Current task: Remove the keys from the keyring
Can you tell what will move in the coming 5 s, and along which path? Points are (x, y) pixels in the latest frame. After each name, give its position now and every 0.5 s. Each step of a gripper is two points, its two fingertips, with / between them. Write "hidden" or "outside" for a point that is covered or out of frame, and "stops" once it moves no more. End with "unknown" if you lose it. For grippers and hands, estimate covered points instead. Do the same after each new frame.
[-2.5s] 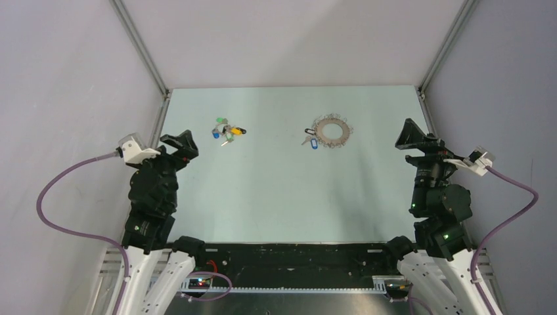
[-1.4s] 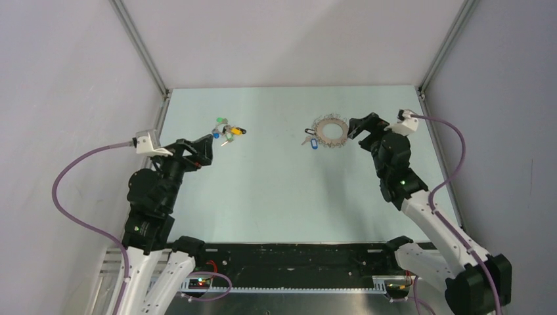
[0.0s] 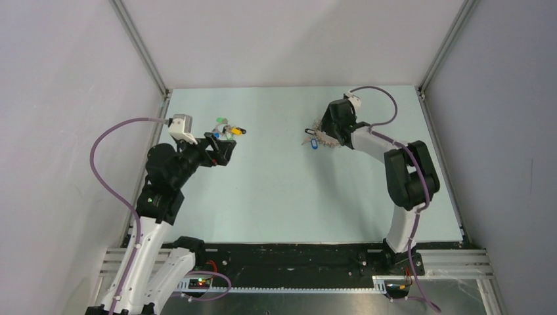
large metal keyring disc with small rings: (332, 131) (332, 132) (332, 134) (319, 141) (301, 124) (289, 113) (279, 112) (271, 117) (268, 120) (266, 124) (264, 136)
key with blue tag: (312, 142) (314, 144) (316, 148) (312, 149) (307, 135) (303, 129) (296, 130) (289, 135) (286, 137) (284, 139) (277, 144)
key with black tag: (310, 131) (310, 132) (310, 133) (304, 140) (297, 132) (291, 127) (284, 127) (276, 134) (273, 136) (272, 135) hidden
robot's left gripper: (211, 139)/(234, 141) (212, 139)/(235, 141) (212, 139)/(234, 141) (224, 143)/(245, 146) (244, 130)/(265, 142) (260, 121)/(278, 143) (266, 127)/(280, 147) (270, 129)/(280, 145) (272, 131)/(279, 142) (273, 134)/(275, 137) (273, 124)/(273, 124)
robot's right gripper: (321, 127)/(335, 133) (311, 135)/(325, 135) (321, 143)/(321, 143) (317, 138)/(317, 138) (310, 123)/(310, 123) (304, 116)/(304, 116) (297, 116)/(297, 116) (288, 121)/(288, 121) (285, 124)/(285, 124) (283, 126)/(283, 126) (287, 127)/(299, 113)

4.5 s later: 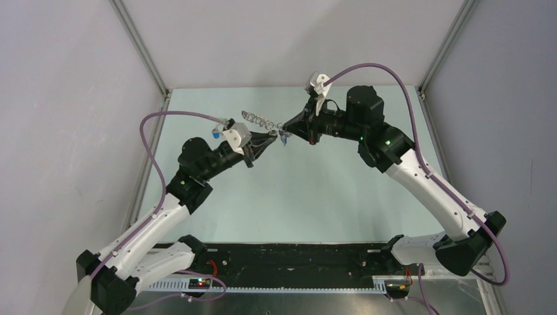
large metal keyring disc with small rings: (265, 124) (264, 138) (262, 153) (262, 164) (271, 157) (275, 159) (277, 171) (277, 175) (277, 168) (279, 169) (281, 174)
key with blue tag: (284, 139) (276, 145) (267, 151) (261, 157) (273, 160) (278, 162) (277, 170) stops
robot's left gripper: (273, 135)/(275, 137) (273, 123)/(273, 123) (263, 143)/(263, 143) (251, 141)/(251, 141) (258, 143)/(258, 143) (268, 150)/(268, 150) (269, 152)/(269, 152) (270, 156)/(270, 156) stops
robot's right gripper: (283, 126)/(283, 126) (287, 128)/(300, 114) (300, 136)/(313, 123) (296, 152)/(302, 140) (282, 152)/(285, 142) (276, 155)/(277, 147) (276, 158)/(278, 147) (276, 159)/(276, 157) (279, 158)/(279, 158) (281, 154)/(281, 154) (286, 159)/(287, 151)

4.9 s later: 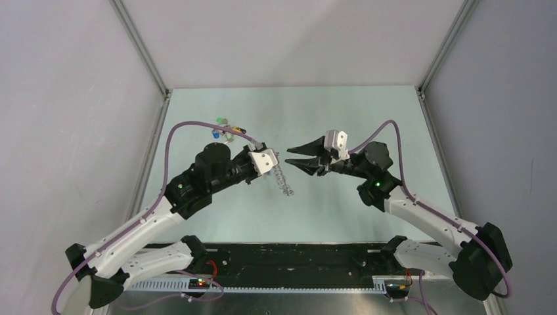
large metal keyring disc with small rings: (280, 174) (284, 174) (274, 167) (275, 169) (288, 175) (290, 167) (277, 173) (279, 168) (283, 160) (295, 158) (290, 169)
key with blue tag: (276, 173) (285, 173) (275, 175) (276, 174) (282, 172) (284, 173) (277, 174) (278, 168) (285, 165) (292, 163) (287, 170)
robot's right gripper: (285, 159)/(287, 151) (286, 161)/(287, 156) (277, 163)/(278, 154) (276, 160)/(276, 160) (282, 157)/(282, 157) (283, 156)/(283, 156) (276, 158)/(276, 158) (280, 145)/(280, 145) (287, 139)/(287, 139) (295, 137)/(295, 137) (302, 141)/(305, 141)

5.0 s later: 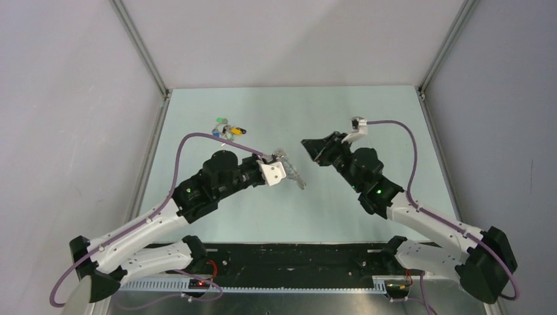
large metal keyring disc with small rings: (290, 169) (286, 177) (287, 179) (288, 181) (284, 180) (280, 181) (279, 181) (280, 182) (281, 183) (285, 189) (285, 191)
key with blue tag: (287, 171) (290, 180) (290, 180) (290, 180) (289, 183) (286, 185) (285, 186) (286, 186) (286, 186) (283, 190) (284, 192)
key with black tag: (273, 157) (273, 163) (274, 166) (275, 169) (273, 169) (272, 170) stops
robot's left gripper: (278, 158)/(278, 158) (276, 163)/(276, 163) (277, 167)/(277, 167) stops
robot's right gripper: (303, 141)/(306, 141) (306, 152)/(311, 145) (290, 171)/(292, 159) (285, 171)/(287, 160) (281, 175)/(282, 165) (281, 176)/(281, 170) (280, 173)/(281, 165) (284, 170)/(284, 160) (285, 169)/(285, 158) (279, 173)/(279, 165) (280, 173)/(280, 173)

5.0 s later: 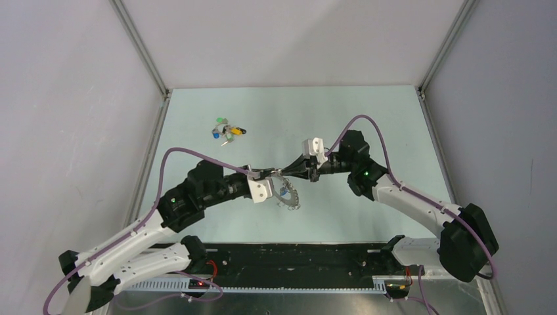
large metal keyring disc with small rings: (285, 191) (281, 190) (275, 189) (272, 185) (277, 178) (288, 191) (286, 190) (283, 188) (278, 184) stops
key with blue tag: (284, 191) (281, 189) (277, 185) (275, 182) (277, 181) (283, 191) (283, 188) (286, 187) (282, 185) (279, 186) (280, 190)
robot's left gripper: (275, 171)/(275, 171) (274, 171)/(274, 171) (273, 168)/(273, 168) (273, 165)/(273, 165) (278, 166)/(278, 166) (284, 181)/(284, 181) (279, 178)/(279, 178) (277, 176)/(277, 176) stops
robot's right gripper: (280, 173)/(280, 173) (282, 168)/(282, 168) (279, 163)/(279, 163) (281, 154)/(281, 154) (290, 152)/(290, 152) (310, 130)/(310, 130) (305, 149)/(308, 146) (297, 183)/(300, 168) (287, 188)/(289, 175) (289, 169)/(290, 158) (287, 175)/(286, 165)

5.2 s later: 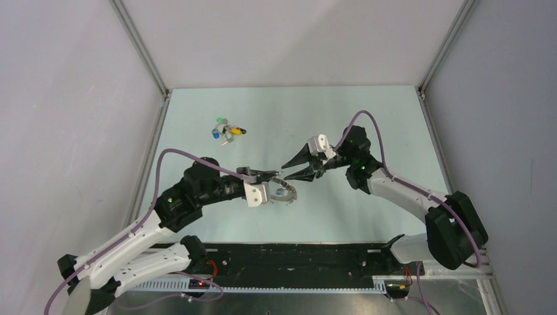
large metal keyring disc with small rings: (278, 190) (282, 189) (280, 189) (281, 184) (282, 178) (285, 172) (288, 170) (292, 168) (296, 167) (301, 166) (304, 166)
key with blue tag: (280, 192) (283, 195) (280, 193) (281, 189) (282, 186) (281, 182) (286, 179) (292, 175) (295, 173) (300, 169) (303, 168)
key with black tag: (272, 173) (272, 175) (271, 176) (270, 173) (269, 169) (269, 165) (275, 164) (281, 163) (288, 161) (293, 161) (294, 163)
robot's left gripper: (276, 173)/(276, 173) (276, 174)/(276, 174) (275, 174)/(275, 174) (274, 173)/(274, 173) (273, 169)/(273, 169) (275, 166)/(275, 166) (280, 164)/(280, 164) (286, 167)/(286, 167) (293, 166)/(293, 166) (297, 165)/(297, 165) (292, 164)/(292, 164)
robot's right gripper: (283, 178)/(281, 168) (277, 179)/(276, 174) (278, 177)/(278, 177) (272, 171)/(272, 171) (278, 160)/(278, 160) (284, 154)/(284, 154) (289, 150)/(289, 150) (292, 148)/(292, 148) (298, 145)/(298, 145) (307, 142)/(307, 142) (305, 147)/(305, 147)

